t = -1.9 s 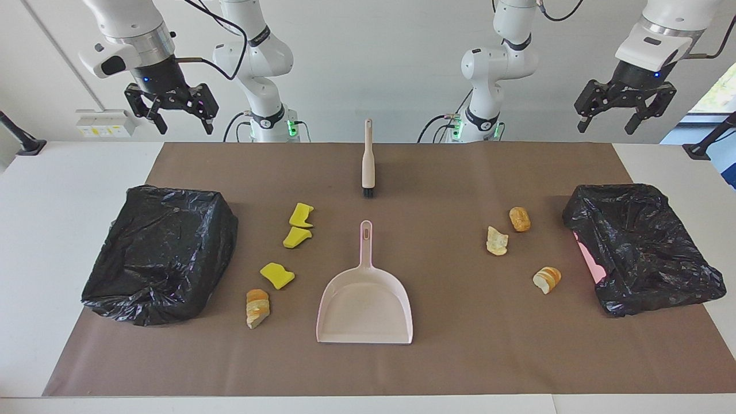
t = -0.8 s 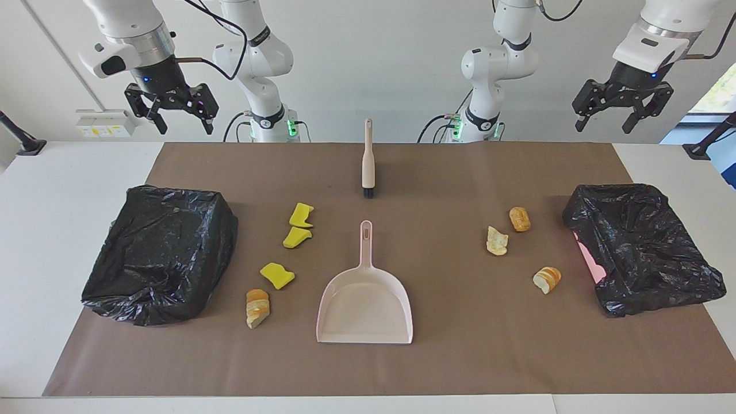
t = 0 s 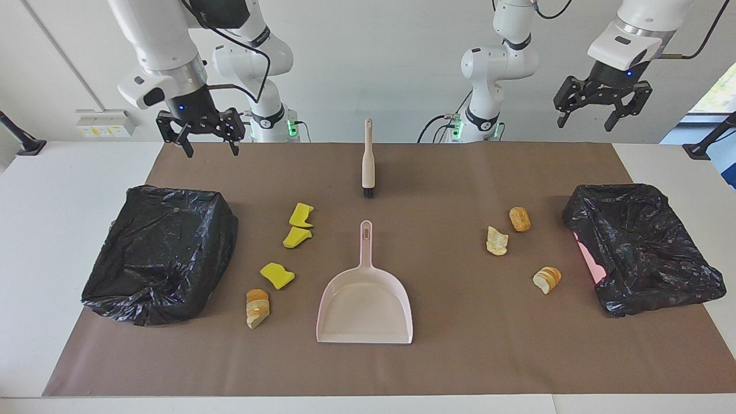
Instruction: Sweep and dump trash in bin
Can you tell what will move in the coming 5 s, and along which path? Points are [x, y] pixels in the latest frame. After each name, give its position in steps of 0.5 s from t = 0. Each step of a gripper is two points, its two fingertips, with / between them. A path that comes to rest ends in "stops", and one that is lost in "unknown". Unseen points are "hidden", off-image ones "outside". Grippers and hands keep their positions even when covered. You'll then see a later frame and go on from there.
pink dustpan: [365, 299] [365, 299] [365, 299] [365, 299] [365, 299] [365, 301] [369, 301] [361, 280] [364, 240] [385, 227] [397, 227]
hand brush with black bristles: [368, 160] [368, 160] [368, 160] hidden hidden hidden hidden [464, 184] [536, 191] [539, 201] [520, 212]
robot's left gripper: [563, 125]/[607, 128] [478, 117]/[517, 123] [390, 125]/[421, 129] [362, 128]/[388, 131] [358, 138]/[384, 140] [367, 143]/[374, 143] [380, 145]/[388, 145] [448, 155]/[456, 153] [515, 173]/[522, 169] [521, 180]/[528, 177] [505, 192]/[513, 190]
robot's right gripper: [192, 154]/[234, 152] [259, 221]/[297, 219] [317, 241]/[351, 241] [340, 239]/[373, 237] [345, 247]/[376, 244] [355, 249]/[366, 247] [345, 252]/[356, 249] [313, 243]/[321, 235] [311, 226]/[313, 216] [339, 220]/[340, 210] [355, 219]/[356, 210]

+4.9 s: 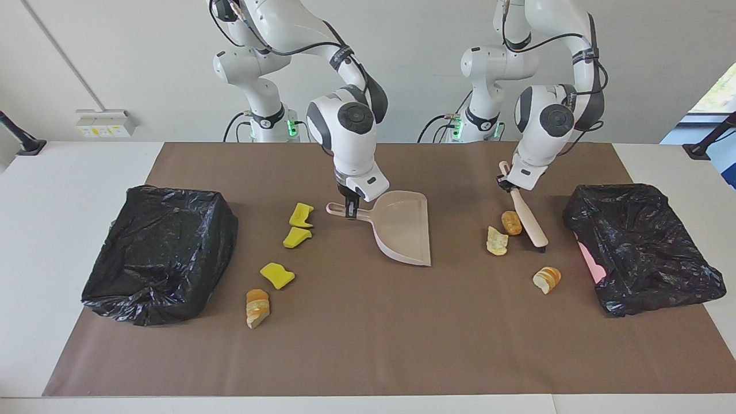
pink dustpan: [394, 227] [411, 227] [414, 227] [414, 227] [414, 227] [414, 227] [414, 227] [414, 227] [414, 227] [413, 227] [405, 230]
hand brush with black bristles: [524, 210] [494, 218] [446, 210] [464, 214] [528, 240] [570, 267] [550, 264] [493, 244] [461, 227] [465, 221] [475, 219]
small brown bread roll: [512, 222] [479, 220] [431, 207] [417, 205] [416, 205] [416, 205] [416, 205] [416, 205] [416, 205] [415, 206] [408, 208]
pale bread chunk: [497, 240] [475, 241] [427, 229] [408, 228] [406, 229] [406, 229] [406, 229] [406, 229] [406, 229] [405, 230] [397, 232]
short striped bread piece: [546, 279] [546, 279] [546, 279] [546, 279] [546, 279] [546, 279] [525, 273] [470, 253] [435, 239] [429, 238] [420, 241]
robot's left gripper: [508, 190]/[515, 188] [491, 193]/[499, 194] [446, 181]/[453, 184] [454, 180]/[462, 182] [524, 206]/[533, 207] [565, 237]/[574, 237] [555, 234]/[564, 236] [494, 215]/[502, 219] [456, 194]/[464, 196] [464, 194]/[472, 194] [462, 193]/[470, 193]
robot's right gripper: [352, 218]/[353, 209] [368, 217]/[369, 208] [371, 215]/[373, 207] [372, 215]/[373, 207] [372, 215]/[373, 207] [372, 215]/[373, 207] [372, 215]/[373, 207] [372, 215]/[373, 207] [372, 215]/[373, 207] [372, 215]/[373, 207] [364, 217]/[365, 208]

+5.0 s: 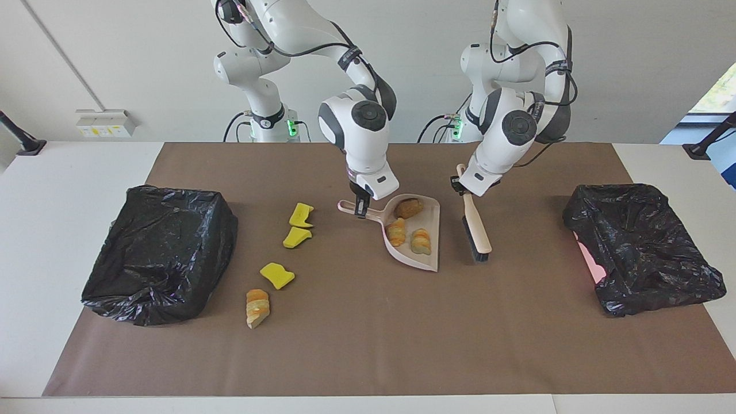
pink dustpan: [405, 230] [356, 221] [289, 218] [212, 210] [144, 205] [118, 210] [116, 217] [107, 213] [164, 222] [250, 231] [326, 250]
hand brush with black bristles: [475, 219] [449, 203] [412, 177] [393, 163] stops
small brown bread roll: [408, 208] [362, 198] [299, 194] [225, 185] [166, 181] [158, 188] [179, 214] [179, 214] hidden [179, 214] [179, 214]
pale bread chunk: [397, 232] [346, 223] [277, 220] [199, 211] [132, 206] [124, 215] [178, 235] [178, 236] hidden [178, 236] [178, 236]
short striped bread piece: [420, 241] [373, 235] [305, 231] [228, 222] [164, 217] [150, 222] [194, 227] [194, 227] hidden [194, 227] [194, 227]
robot's left gripper: [462, 193]/[470, 193] [436, 175]/[443, 174] [394, 150]/[402, 149] [383, 139]/[390, 139] [381, 141]/[391, 140] [385, 149]/[413, 149] [439, 145]/[475, 151] [524, 125]/[568, 131] [560, 131]/[605, 136] [568, 126]/[614, 131] [569, 123]/[614, 127]
robot's right gripper: [363, 217]/[365, 208] [303, 205]/[307, 196] [232, 200]/[238, 190] [140, 189]/[147, 180] [70, 179]/[78, 169] [51, 188]/[56, 177] [54, 196]/[57, 184] [40, 179]/[46, 167] [100, 170]/[112, 162] [214, 172]/[227, 168] [332, 194]/[344, 192]

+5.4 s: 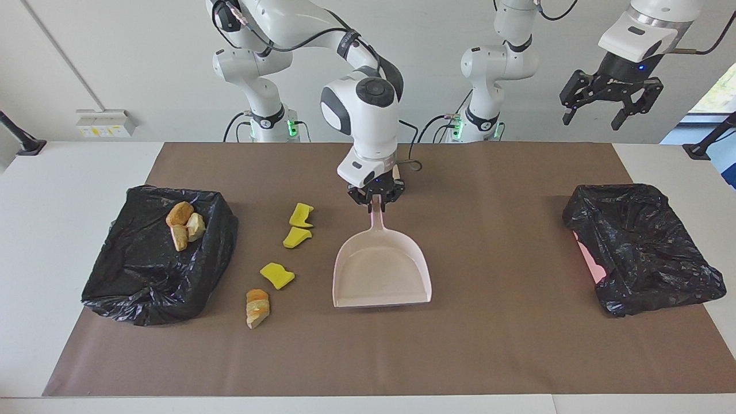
pink dustpan: [381, 263] [393, 270] [398, 274] [398, 274] [398, 274] [398, 274] [398, 274] [398, 273] [395, 272] [386, 265] [386, 246]
hand brush with black bristles: [390, 158] hidden [390, 158] [390, 158] [390, 158] [390, 158] [390, 158] [386, 157] [364, 158] [324, 183] [285, 212]
robot's left gripper: [569, 122]/[614, 127] [569, 122]/[614, 127] [569, 123]/[614, 127] [561, 134]/[608, 139] [468, 202]/[509, 209] [395, 240]/[429, 244] [383, 235]/[414, 238] [385, 233]/[409, 235] [390, 231]/[404, 233] [402, 220]/[412, 224] [424, 211]/[431, 219]
robot's right gripper: [371, 211]/[383, 210] [389, 224]/[400, 223] [381, 221]/[409, 219] [372, 154]/[404, 150] [380, 130]/[406, 124] [372, 131]/[397, 126] [379, 132]/[390, 130] [378, 131]/[385, 129] [350, 129]/[358, 127] [312, 152]/[320, 151] [272, 177]/[281, 177]

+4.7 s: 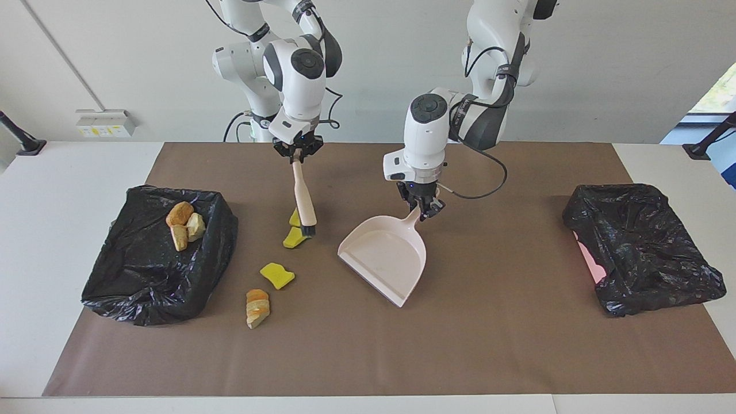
pink dustpan: [386, 254] [386, 239] [381, 220] [374, 212] [374, 212] [375, 211] [375, 210] [375, 210] [375, 210] [372, 206] [371, 201]
hand brush with black bristles: [302, 195] [272, 224] [240, 276] [248, 297] [282, 269] [289, 248] [302, 243] [321, 226] [326, 212] [304, 197] [282, 181]
long striped bread piece: [258, 307] [258, 307] [258, 307] [256, 307] [286, 282] [312, 260] [322, 251] [335, 235] [350, 222] [351, 215] [350, 209]
notched yellow sponge piece: [301, 215] [301, 215] [301, 215] [301, 215] [301, 215] [301, 206] hidden [298, 199] stops
small yellow sponge piece: [297, 237] [297, 237] [297, 237] [297, 237] [298, 235] [309, 220] [314, 213] [322, 206] [328, 200] stops
wide yellow sponge piece: [277, 275] [277, 275] [277, 275] [277, 275] [294, 256] [317, 236] [325, 229] [337, 214] [350, 200] [352, 193] [352, 187]
robot's left gripper: [414, 213]/[423, 219] [423, 207]/[428, 216] [417, 193]/[421, 201] [411, 188]/[414, 195] [410, 187]/[414, 195] [411, 187]/[414, 195] [411, 187]/[415, 195] [411, 187]/[415, 195] [411, 187]/[415, 195] [406, 184]/[409, 192] [408, 183]/[410, 191]
robot's right gripper: [292, 162]/[301, 161] [257, 191]/[266, 190] [221, 236]/[232, 234] [228, 258]/[238, 256] [253, 239]/[261, 236] [276, 208]/[285, 204] [277, 207]/[286, 204] [296, 192]/[304, 189] [322, 176]/[330, 173] [291, 156]/[300, 156] [283, 146]/[291, 147]

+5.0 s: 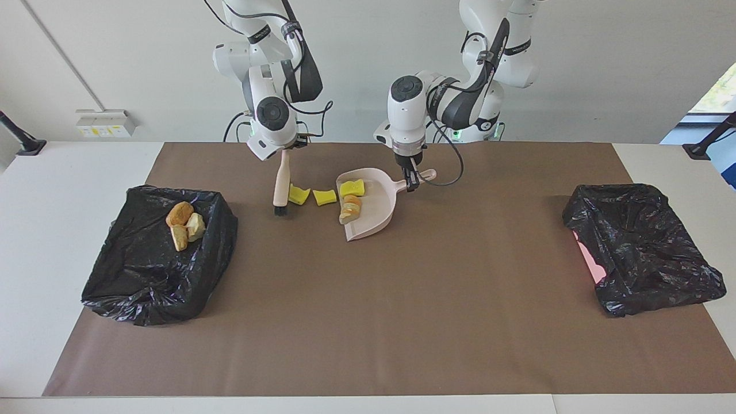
pink dustpan: [371, 201] [373, 201] [374, 201] [375, 201] [377, 201] [380, 202] [383, 204] [392, 206] [436, 214] [511, 225] [603, 224]
hand brush with black bristles: [282, 181] [270, 175] [270, 171] [292, 177] [320, 184] [331, 180] [331, 175] [333, 165] [348, 162] [362, 161] [366, 161]
long striped bread piece: [350, 209] [351, 209] [352, 208] [353, 208] [356, 209] [370, 212] [382, 216] [390, 220] [436, 230] [518, 239] [618, 233]
notched yellow sponge piece: [298, 194] [291, 194] [291, 194] [309, 195] [333, 195] [355, 194] [372, 194] [381, 195] [423, 200] [495, 210] [580, 209]
small yellow sponge piece: [324, 197] [324, 197] [324, 197] [332, 196] [345, 194] [366, 196] [382, 200] [394, 206] [438, 213] [516, 221] [607, 216]
wide yellow sponge piece: [352, 187] [353, 187] [355, 187] [357, 187] [359, 187] [367, 189] [377, 190] [395, 195] [441, 201] [519, 208] [610, 201]
robot's left gripper: [408, 183]/[410, 191] [409, 183]/[411, 191] [411, 185]/[413, 193] [412, 185]/[414, 193] [414, 187]/[416, 194] [415, 187]/[416, 194] [421, 190]/[422, 198] [429, 194]/[431, 202] [468, 203]/[470, 212] [563, 202]/[571, 210] [639, 185]/[651, 192]
robot's right gripper: [283, 146]/[291, 147] [271, 140]/[280, 140] [266, 135]/[274, 135] [287, 145]/[295, 145] [321, 154]/[328, 153] [353, 151]/[360, 149] [327, 142]/[335, 141] [335, 134]/[343, 135] [352, 130]/[360, 131] [367, 135]/[374, 136] [364, 132]/[372, 133]

